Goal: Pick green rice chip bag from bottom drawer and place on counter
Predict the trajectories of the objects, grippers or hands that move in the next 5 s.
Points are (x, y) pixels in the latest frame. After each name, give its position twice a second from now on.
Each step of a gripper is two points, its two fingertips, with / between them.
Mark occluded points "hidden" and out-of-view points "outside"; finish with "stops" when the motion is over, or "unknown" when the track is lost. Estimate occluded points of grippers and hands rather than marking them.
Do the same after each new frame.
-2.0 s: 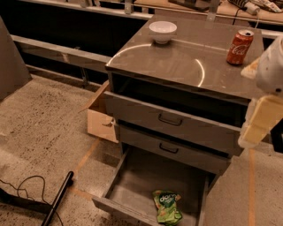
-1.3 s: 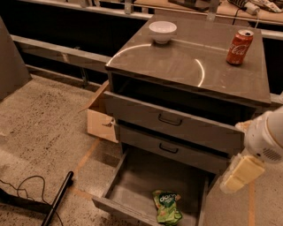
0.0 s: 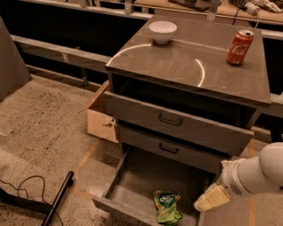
robot gripper: (197, 207)/(222, 163) (192, 207)/(224, 172) (187, 203)/(222, 180) (181, 196)/(215, 181) (172, 192)/(204, 181) (169, 194)/(199, 184) (168, 196)/(198, 185) (170, 202)/(196, 191) (168, 207)/(191, 195) (164, 209)/(186, 196) (161, 210)/(181, 196)

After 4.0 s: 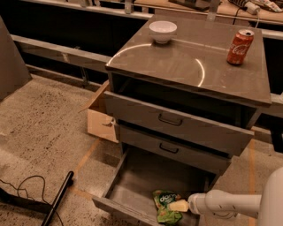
green rice chip bag: (168, 207) (168, 207) (168, 207) (168, 207) (168, 206) (167, 203) (165, 198) (164, 193) (165, 185) (166, 178) (166, 173)
robot gripper: (168, 207)/(191, 195) (164, 209)/(186, 196) (161, 210)/(181, 196) (160, 210)/(178, 196) (164, 208)/(176, 199) (165, 203)/(172, 198) (165, 198)/(172, 194) (165, 194)/(172, 189) (168, 188)/(174, 181) (169, 181)/(176, 174) (170, 176)/(177, 169)

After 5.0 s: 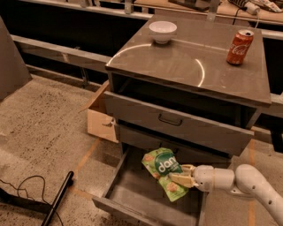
green rice chip bag: (166, 173) (168, 169) (170, 166) (170, 151) (171, 127) (174, 107) (176, 98) (178, 86) (179, 75) (180, 65) (179, 59)
robot gripper: (170, 176)/(177, 169) (172, 173)/(179, 166) (174, 170)/(182, 162) (176, 155)/(184, 147) (178, 130)/(186, 121) (180, 110)/(188, 100) (182, 101)/(190, 91) (183, 89)/(191, 80) (183, 78)/(191, 70) (183, 67)/(191, 59) (181, 61)/(189, 54)

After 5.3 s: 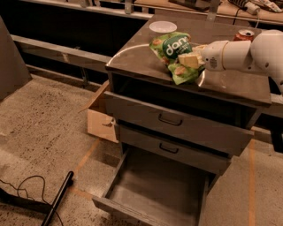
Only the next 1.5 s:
robot gripper: (179, 58)/(187, 52) (174, 62)/(189, 51) (169, 72)/(195, 48) (176, 76)/(211, 46)

